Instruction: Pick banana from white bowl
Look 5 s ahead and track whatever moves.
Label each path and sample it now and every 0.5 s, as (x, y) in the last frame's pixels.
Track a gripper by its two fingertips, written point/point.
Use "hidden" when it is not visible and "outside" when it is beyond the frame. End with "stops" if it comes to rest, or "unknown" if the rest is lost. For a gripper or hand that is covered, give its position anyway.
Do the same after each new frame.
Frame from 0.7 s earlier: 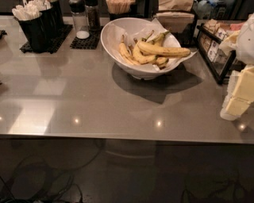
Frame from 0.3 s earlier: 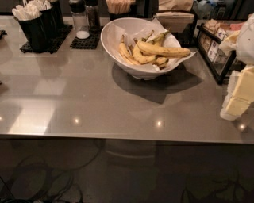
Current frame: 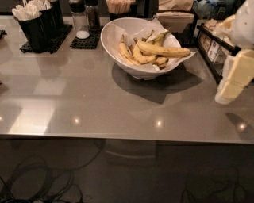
robot gripper: (221, 100)/(213, 33) (202, 72)/(190, 14) (195, 58)/(183, 5) (191, 55)/(180, 5) (185, 53)/(177, 7) (184, 51)/(179, 6) (181, 56)/(180, 14) (176, 61)/(175, 22) (173, 61)/(171, 32) (171, 58)/(170, 40) (169, 54)/(169, 41)

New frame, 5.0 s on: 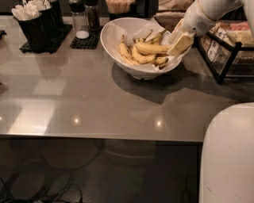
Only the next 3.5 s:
long yellow banana: (161, 49) (161, 49) (161, 49) (161, 49) (162, 48) (164, 45) (167, 41) (169, 39)
robot gripper: (169, 54)/(169, 41) (168, 55)/(169, 41) (167, 57)/(167, 41) (165, 58)/(165, 42) (165, 55)/(164, 43) (166, 53)/(165, 41) (170, 50)/(170, 38) (173, 48)/(174, 36)

